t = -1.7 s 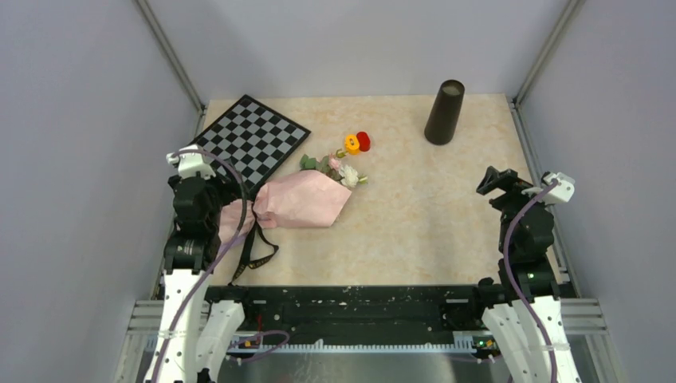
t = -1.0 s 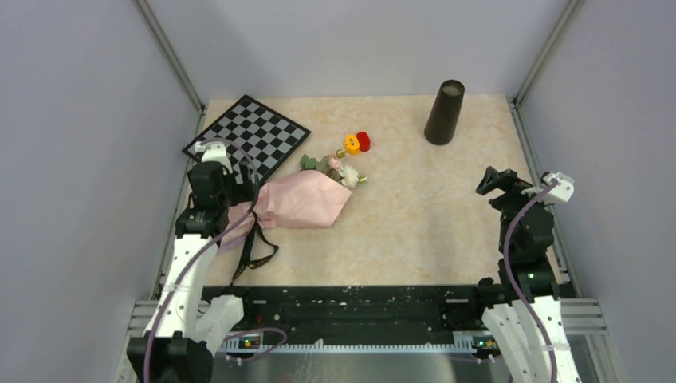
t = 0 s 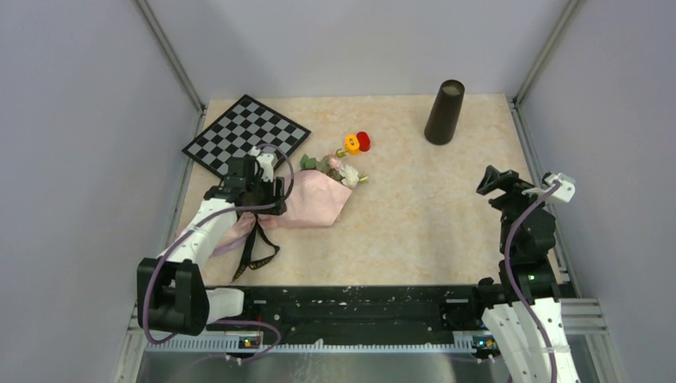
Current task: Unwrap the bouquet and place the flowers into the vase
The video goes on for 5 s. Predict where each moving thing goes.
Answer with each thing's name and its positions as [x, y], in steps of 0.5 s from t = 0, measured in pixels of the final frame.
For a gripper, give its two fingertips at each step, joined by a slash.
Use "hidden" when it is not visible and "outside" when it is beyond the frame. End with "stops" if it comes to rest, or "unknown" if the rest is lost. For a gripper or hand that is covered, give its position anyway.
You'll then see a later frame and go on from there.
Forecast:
pink-wrapped flower bouquet: [277, 206] [289, 207] [300, 207] [305, 207] [305, 207] [305, 207] [305, 206] [305, 205] [305, 205] [305, 203] [308, 189]
black ribbon: [255, 244] [273, 244] [292, 243] [300, 242] [300, 243] [301, 243] [301, 243] [301, 244] [301, 244] [303, 243] [309, 228]
robot's left gripper: [268, 207]/[286, 209] [296, 207]/[311, 209] [285, 189]/[311, 198] [281, 199]/[303, 215] [285, 205]/[307, 221] [277, 204]/[295, 218] [290, 209]/[303, 220] [280, 207]/[298, 222] [286, 210]/[296, 218] [291, 212]/[297, 216] [293, 208]/[299, 210]

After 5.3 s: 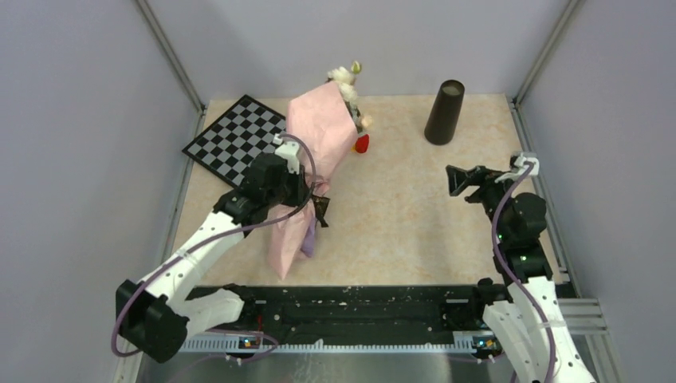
pink-wrapped flower bouquet: [315, 164] [351, 126] [371, 121] [378, 119] [385, 121] [387, 122] [396, 122] [402, 128] [383, 147] [347, 165] [339, 167]
black ribbon: [319, 205] [362, 202] [377, 212] [383, 215] [388, 219] [388, 219] [393, 217] [402, 212] [390, 214] [364, 210] [349, 200]
robot's left gripper: [304, 190]/[310, 191] [346, 179]/[349, 180] [367, 182]/[369, 185] [372, 183]/[374, 186] [377, 190]/[379, 194] [379, 190]/[381, 193] [376, 188]/[382, 196] [323, 177]/[346, 192] [257, 162]/[288, 168] [246, 171]/[279, 175] [244, 172]/[277, 175]
robot's right gripper: [448, 165]/[474, 166] [374, 198]/[386, 181] [371, 203]/[374, 180] [373, 199]/[374, 176] [371, 183]/[373, 164] [369, 181]/[370, 169] [368, 178]/[370, 173] [396, 157]/[400, 155] [372, 169]/[377, 168] [342, 172]/[346, 171] [331, 169]/[335, 168]

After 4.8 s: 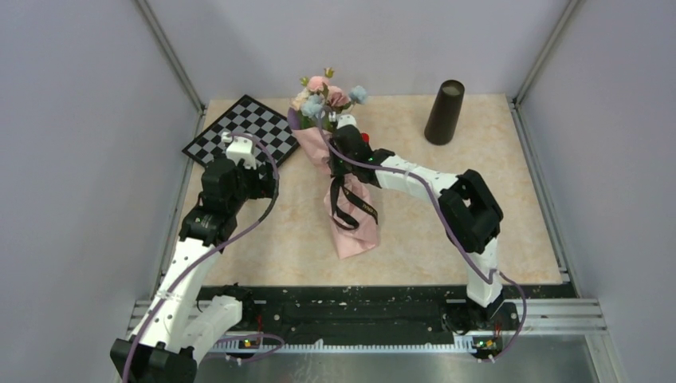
pink-wrapped flower bouquet: [338, 163] [340, 174] stops
robot's left gripper: [245, 172]/[277, 175] [245, 173]/[277, 176] [245, 173]/[277, 176] [245, 173]/[278, 177] [250, 174]/[282, 178] [290, 180]/[316, 185] [313, 204]/[336, 201] [317, 207]/[335, 203] [320, 212]/[333, 209] [324, 212]/[329, 211] [322, 201]/[322, 201]
robot's right gripper: [330, 165]/[335, 164] [334, 171]/[338, 170] [325, 171]/[344, 167] [325, 167]/[348, 160] [361, 170]/[385, 164] [377, 208]/[396, 202] [369, 210]/[383, 205] [367, 214]/[376, 211] [369, 214]/[374, 212] [369, 211]/[371, 211] [368, 205]/[369, 205]

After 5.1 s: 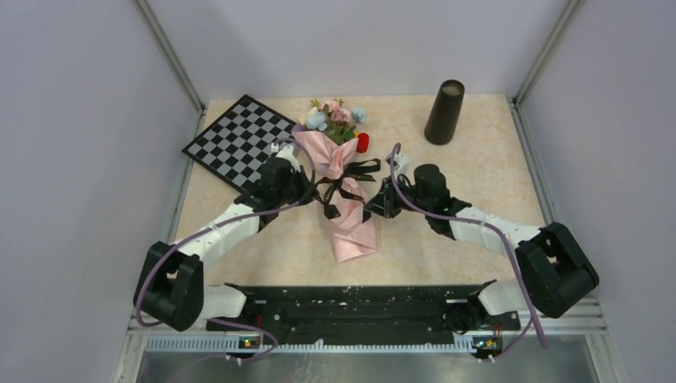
pink-wrapped flower bouquet: [339, 178] [339, 178] [339, 178] [339, 178] [339, 178] [339, 178] [339, 178] [338, 178] [333, 181] [325, 184] [322, 184]
black ribbon: [346, 187] [341, 189] [336, 190] [337, 189] [337, 189] [337, 189] [337, 189] [335, 189] [328, 190] [318, 191] [314, 192]
robot's left gripper: [317, 192]/[317, 192] [283, 178]/[303, 174] [272, 181]/[300, 176] [303, 202]/[324, 202] [321, 195]/[342, 200] [323, 197]/[335, 202] [325, 196]/[332, 200] [327, 196]/[329, 197] [323, 198]/[323, 198] [305, 196]/[305, 196] [304, 197]/[304, 197]
robot's right gripper: [364, 206]/[364, 206] [330, 209]/[331, 208] [309, 215]/[318, 208] [346, 195]/[360, 186] [375, 197]/[390, 191] [376, 202]/[391, 196] [377, 202]/[392, 197] [379, 203]/[394, 198] [378, 205]/[392, 202] [343, 225]/[354, 220] [328, 224]/[335, 222]

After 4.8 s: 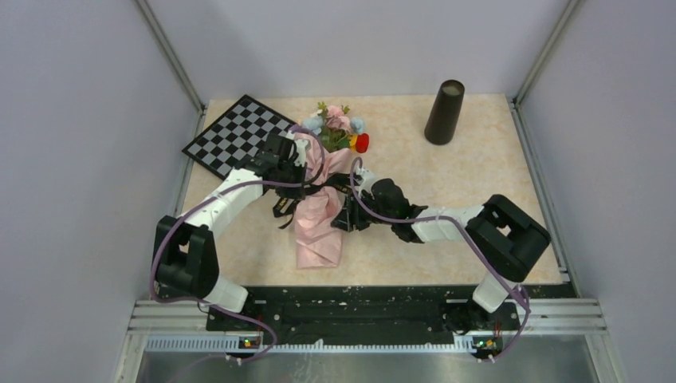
robot's right gripper: [331, 223]/[339, 220] [320, 232]/[326, 229] [335, 209]/[344, 203] [345, 202]/[354, 196] [342, 198]/[350, 193] [334, 191]/[342, 185] [332, 194]/[338, 189] [326, 192]/[333, 187] [334, 192]/[334, 192] stops

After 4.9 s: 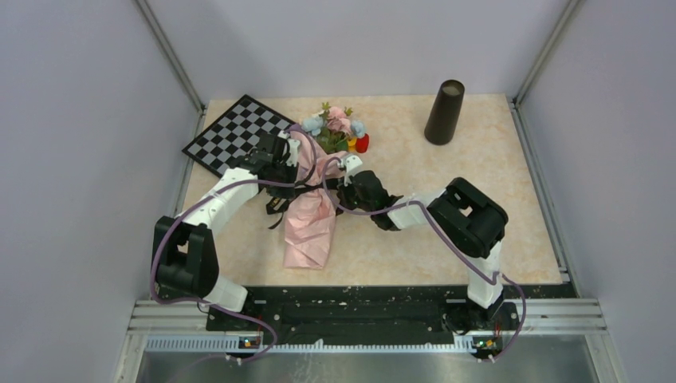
robot's left gripper: [293, 197]/[293, 197] [289, 198]/[289, 198] [285, 197]/[285, 197] [279, 195]/[279, 195] [270, 193]/[270, 193] [264, 192]/[264, 192] [256, 191]/[256, 191] [249, 190]/[249, 190] [240, 189]/[240, 189] [233, 188]/[233, 188] [225, 187]/[225, 187]
robot's right gripper: [338, 194]/[338, 194] [343, 198]/[343, 198] [347, 199]/[347, 199] [353, 198]/[353, 198] [359, 198]/[359, 198] [364, 196]/[364, 196] [374, 193]/[374, 193] [385, 189]/[385, 189] [395, 188]/[395, 188] [406, 186]/[406, 186] [417, 182]/[417, 182]

